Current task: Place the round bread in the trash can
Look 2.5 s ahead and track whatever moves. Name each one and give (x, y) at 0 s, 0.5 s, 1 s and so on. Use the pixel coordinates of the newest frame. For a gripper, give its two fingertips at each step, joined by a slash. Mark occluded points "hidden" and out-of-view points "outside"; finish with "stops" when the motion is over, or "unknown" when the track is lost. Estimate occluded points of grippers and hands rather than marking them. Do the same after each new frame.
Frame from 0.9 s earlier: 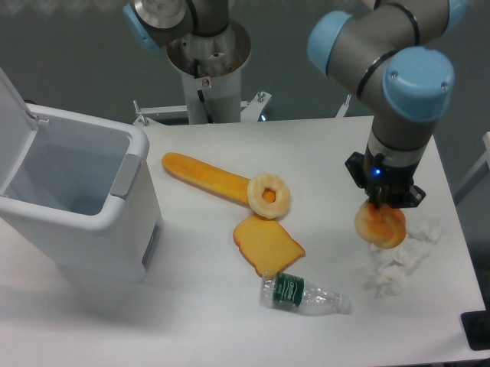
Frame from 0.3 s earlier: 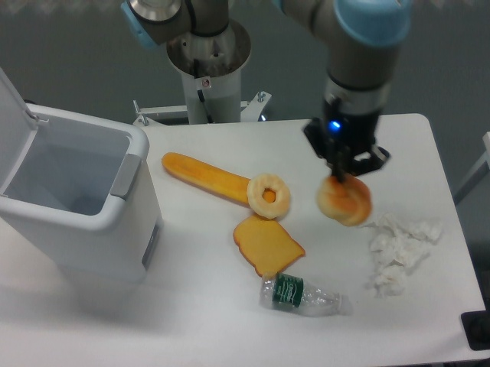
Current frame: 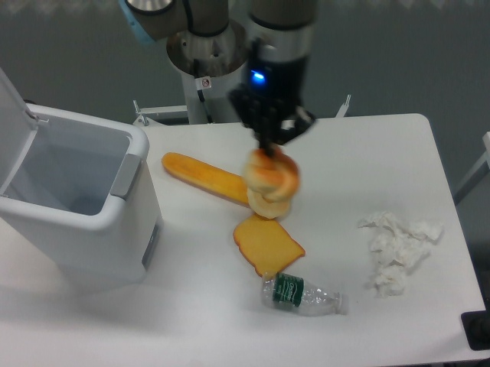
round bread roll: (272, 174) (142, 156) (66, 170) hidden hidden hidden
gripper: (257, 164)/(257, 164) (127, 148)/(127, 148) (59, 145)/(16, 109) (96, 148)/(54, 116) (266, 159)/(222, 134) (374, 199)/(331, 174)

